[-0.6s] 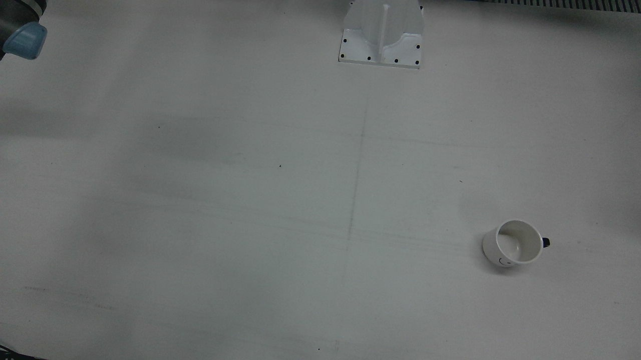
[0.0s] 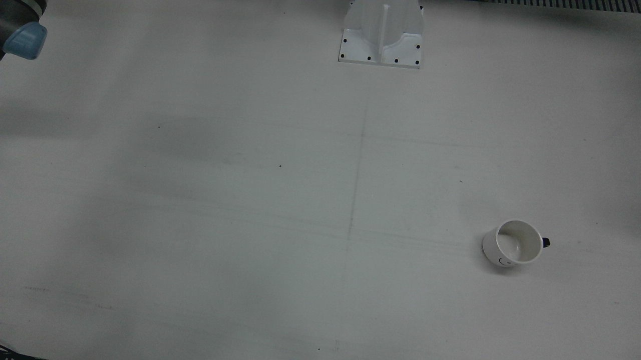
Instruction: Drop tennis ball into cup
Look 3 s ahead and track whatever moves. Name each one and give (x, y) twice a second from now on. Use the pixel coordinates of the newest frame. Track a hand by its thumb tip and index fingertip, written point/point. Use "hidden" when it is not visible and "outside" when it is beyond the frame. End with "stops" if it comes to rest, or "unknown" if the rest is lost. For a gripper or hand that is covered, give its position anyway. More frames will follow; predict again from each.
yellow tennis ball: hidden hidden (588, 245) (547, 244) (515, 244) (512, 246) (510, 248)
five-fingered robot hand: outside outside (571, 221)/(553, 241) (539, 214)/(515, 248) (514, 208)/(486, 253) outside outside

